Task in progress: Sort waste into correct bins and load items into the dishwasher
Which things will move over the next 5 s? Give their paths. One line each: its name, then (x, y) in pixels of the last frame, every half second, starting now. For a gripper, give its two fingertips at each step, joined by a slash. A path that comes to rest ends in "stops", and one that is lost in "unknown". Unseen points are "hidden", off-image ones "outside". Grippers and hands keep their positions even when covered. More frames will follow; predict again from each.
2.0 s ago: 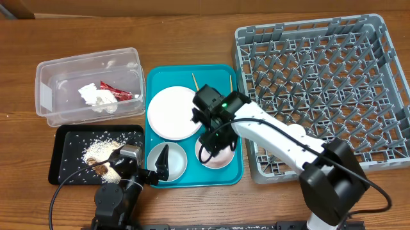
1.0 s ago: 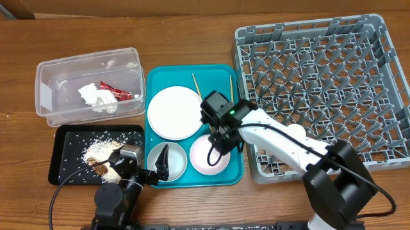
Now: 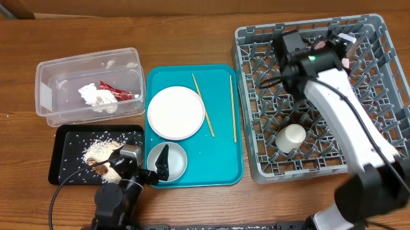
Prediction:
pink bowl: (333, 56) (323, 76) (323, 80) (323, 76) (321, 74) (318, 75) (316, 77) (311, 80) (295, 92) (292, 95) (292, 95)
robot's right gripper: (345, 80)/(345, 80) (337, 88)/(338, 88) (336, 89)/(336, 89) (337, 83)/(337, 83) (332, 80)/(332, 80) (327, 78)/(327, 78) (337, 81)/(337, 81) (321, 87)/(326, 85) (287, 90)/(307, 91) (209, 116)/(226, 115) (180, 153)/(195, 152)

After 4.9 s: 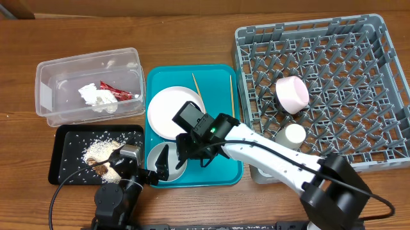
pale grey bowl: (167, 162) (185, 145) (255, 96) (349, 66) (347, 79) (341, 83) (346, 82) (344, 84) (337, 87) (330, 90) (325, 92)
robot's right gripper: (178, 154)/(195, 152) (197, 162)/(197, 162) (287, 88)/(287, 88) (365, 85)/(365, 85) (361, 94)/(361, 94) (351, 96)/(351, 96) (359, 92)/(360, 92) (358, 98)/(358, 98) (336, 101)/(346, 100) (277, 83)/(293, 83) (257, 92)/(257, 92)

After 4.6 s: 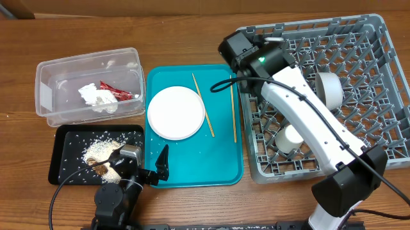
pale grey bowl: (329, 91) (325, 92) (321, 94) (318, 95) (317, 95) (315, 95) (315, 95) (315, 95) (315, 95) hidden hidden
pale pink plate: (176, 113) (176, 113) (176, 113) (176, 113) (176, 113) (176, 113) (175, 115) (176, 114) (207, 82) (299, 41) (288, 41)
wooden chopstick: (203, 105) (203, 105) (203, 105) (203, 105) (203, 105) (203, 105) (203, 105) (206, 104) (218, 100) stops
black tray with rice: (97, 155) (97, 155) (97, 155) (97, 155) (97, 155) (97, 155) (94, 156) (86, 161) stops
robot's right gripper: (263, 87)/(276, 87) (270, 84)/(270, 84) (333, 71)/(333, 71) (300, 81)/(301, 81) (257, 92)/(261, 93) (198, 118)/(212, 118) (187, 132)/(200, 136) (207, 131)/(207, 131) (239, 87)/(239, 87) (326, 61)/(327, 61) (309, 49)/(309, 49)

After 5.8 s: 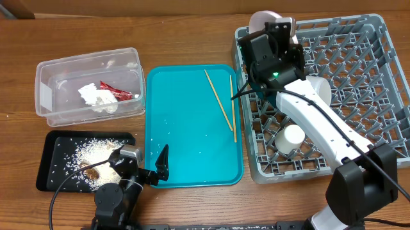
pale pink plate: (272, 41) (271, 39) (275, 33) (278, 37) (277, 45) (275, 50) stops
robot's right gripper: (300, 52)/(300, 52) (298, 61)/(298, 61) (302, 54)/(302, 54) (302, 63)/(302, 63) (310, 62)/(310, 62) (300, 61)/(317, 63) (306, 56)/(320, 59) (231, 92)/(247, 90) (213, 109)/(225, 105) (223, 109)/(225, 108) (217, 118)/(228, 114)

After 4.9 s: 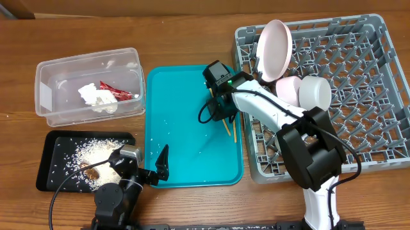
wooden chopstick: (217, 105) (218, 106) (220, 105) (220, 105) (219, 106) (217, 107) (232, 84) (253, 84) (254, 118) stops
robot's right gripper: (222, 115)/(224, 114) (221, 114)/(221, 113) (221, 85)/(221, 85) (217, 103)/(230, 97) (221, 108)/(230, 104) (222, 113)/(222, 113) (234, 68)/(235, 68) (253, 95)/(259, 93) (218, 97)/(227, 92) (226, 110)/(235, 106) (228, 114)/(229, 114)

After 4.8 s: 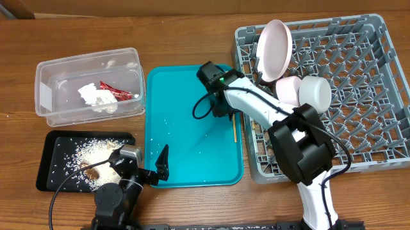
wooden chopstick: (233, 109) (224, 102) (229, 56) hidden hidden hidden hidden hidden hidden hidden hidden
robot's right gripper: (229, 112)/(237, 109) (223, 111)/(223, 111) (242, 63)/(242, 63) (249, 90)/(257, 88) (239, 84)/(252, 80) (202, 136)/(229, 112) (259, 122)/(298, 97) (275, 120)/(314, 107) (281, 140)/(316, 132) stops

